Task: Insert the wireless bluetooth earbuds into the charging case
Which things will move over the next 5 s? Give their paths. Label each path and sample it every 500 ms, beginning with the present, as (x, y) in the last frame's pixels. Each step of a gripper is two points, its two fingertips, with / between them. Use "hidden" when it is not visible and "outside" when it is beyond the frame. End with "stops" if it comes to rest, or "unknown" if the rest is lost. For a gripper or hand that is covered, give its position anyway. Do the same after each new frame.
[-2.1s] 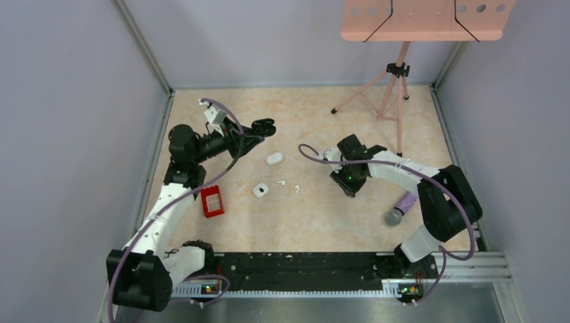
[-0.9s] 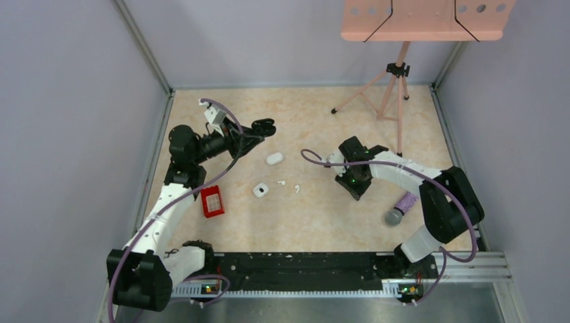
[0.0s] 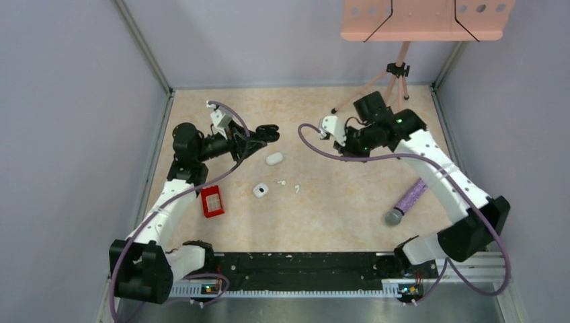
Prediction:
black charging case: (268, 133) (278, 148) (282, 149) (283, 146) (283, 146) (283, 145) (283, 144) (283, 143) (284, 144) (288, 150) (298, 153)
robot's left gripper: (264, 137)/(266, 142) (274, 150)/(275, 156) (280, 150)/(281, 157) (282, 147)/(283, 153) (282, 147)/(283, 154) (282, 146)/(283, 153) (282, 143)/(283, 149) (283, 144)/(284, 150) (283, 140)/(285, 146) (281, 136)/(284, 139) (294, 156)/(298, 156)
robot's right gripper: (346, 158)/(346, 157) (304, 137)/(304, 136) (295, 145)/(295, 144) (293, 148)/(293, 147) (294, 147)/(294, 146) (293, 146)/(293, 145) (294, 149)/(293, 139) (296, 151)/(296, 131) (287, 152)/(288, 131) (311, 150)/(316, 130) (324, 155)/(333, 138)

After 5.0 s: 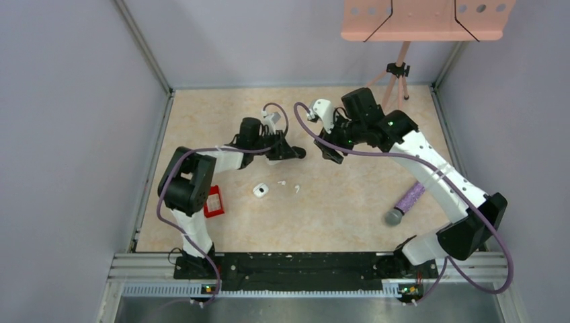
robot's left gripper: (294, 156)/(298, 156) (298, 158)/(303, 158) (286, 144)/(295, 144) (218, 125)/(229, 121) (211, 141)/(221, 135) (213, 143)/(222, 137) (217, 144)/(226, 138) (270, 128)/(276, 134) (288, 124)/(290, 131) (293, 124)/(293, 128) (294, 123)/(295, 126)
robot's right gripper: (324, 155)/(333, 138) (328, 155)/(337, 138) (323, 162)/(329, 145) (285, 184)/(281, 167) (268, 194)/(260, 177) (264, 199)/(257, 185) (273, 194)/(269, 185) (290, 133)/(292, 119) (295, 130)/(297, 116) stops

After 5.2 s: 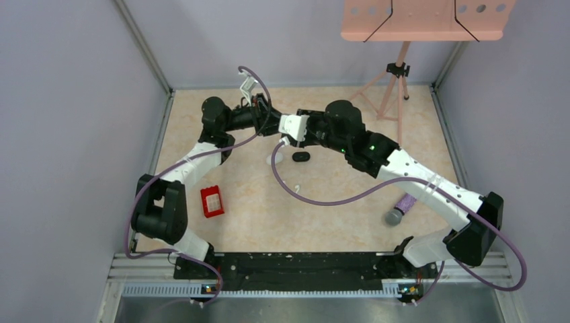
robot's left gripper: (295, 123)/(295, 125) (296, 124)/(296, 128) (295, 132)/(294, 137) (294, 134)/(293, 140) (295, 131)/(295, 137) stops
robot's right gripper: (294, 127)/(297, 114) (292, 140)/(297, 114) (294, 138)/(300, 119) (295, 140)/(296, 136) (296, 137)/(297, 132) (295, 140)/(298, 128) (299, 129)/(304, 118) (299, 132)/(303, 119) (301, 133)/(304, 122) (301, 128)/(305, 119) (305, 121)/(309, 112)

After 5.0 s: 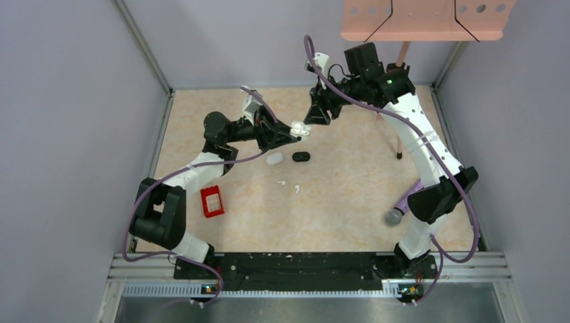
white charging case: (300, 130) (284, 119) (251, 111) (230, 111) (224, 111) (224, 112) (224, 113) (224, 114) (228, 117) (249, 124) (274, 129)
white earbud: (297, 188) (297, 188) (297, 188) (297, 188) (297, 188) (297, 188) (297, 188) (297, 188) (298, 175) (299, 148) (295, 128)
robot's left gripper: (298, 134)/(298, 138) (282, 121)/(283, 124) (248, 116)/(250, 118) (227, 117)/(230, 118) (223, 118)/(227, 118) (223, 119)/(227, 120) (223, 120)/(227, 121) (223, 121)/(227, 122) (225, 124)/(229, 125) (250, 130)/(252, 132) (272, 134)/(273, 138)
robot's right gripper: (305, 121)/(309, 112) (312, 126)/(317, 114) (310, 175)/(313, 171) (300, 183)/(305, 179) (296, 186)/(302, 182) (296, 188)/(301, 185) (296, 188)/(300, 185) (297, 188)/(300, 185) (300, 180)/(300, 179) (304, 129)/(305, 128) (295, 131)/(295, 129)

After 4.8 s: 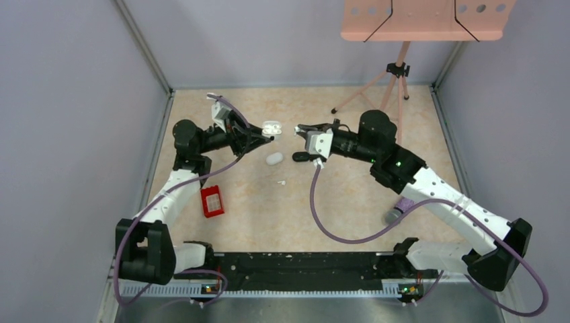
white charging case: (272, 129) (277, 128) (276, 127) (276, 126) (275, 126) (275, 125) (275, 125) (276, 128) (277, 130) (259, 114) (240, 108)
white earbud: (297, 129) (290, 126) (286, 125) (283, 123) (281, 123) hidden hidden hidden hidden hidden hidden
robot's left gripper: (269, 133)/(270, 138) (274, 132)/(275, 137) (273, 130)/(274, 135) (273, 130)/(274, 135) (273, 130)/(274, 135) (273, 128)/(274, 133) (273, 128)/(274, 133) (275, 132)/(276, 137) (276, 133)/(276, 139) (256, 119)/(258, 122) (234, 113)/(238, 115)
robot's right gripper: (298, 128)/(298, 127) (289, 125)/(290, 123) (284, 124)/(285, 122) (284, 124)/(284, 122) (283, 124)/(283, 122) (280, 124)/(280, 121) (279, 133)/(281, 116) (282, 116)/(287, 102) (279, 131)/(283, 118) (292, 137)/(298, 128) (290, 162)/(295, 156)

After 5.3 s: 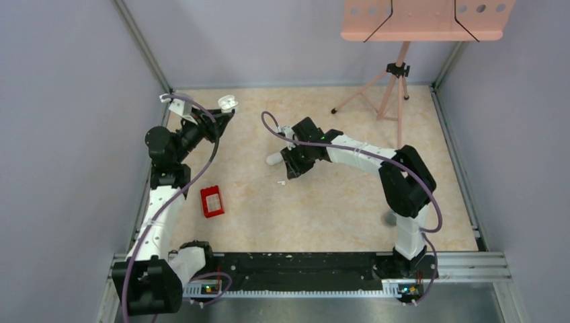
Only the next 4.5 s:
white charging case: (228, 103) (224, 105) (224, 106) (227, 108) (238, 116) hidden hidden hidden hidden hidden
white earbud: (281, 183) (281, 183) (281, 183) (282, 179) (286, 165) hidden hidden hidden hidden hidden
robot's left gripper: (227, 110)/(231, 112) (223, 112)/(228, 114) (223, 113)/(227, 115) (223, 113)/(228, 115) (235, 123)/(239, 125) (272, 131)/(274, 136) (279, 134)/(280, 138) (279, 130)/(280, 135) stops
robot's right gripper: (289, 177)/(294, 173) (283, 183)/(288, 181) (281, 184)/(286, 182) (281, 183)/(284, 182) (289, 166)/(291, 164) (295, 118)/(296, 114) (288, 122)/(288, 119) (285, 123)/(285, 120) (282, 122)/(282, 121) (278, 123)/(278, 122)

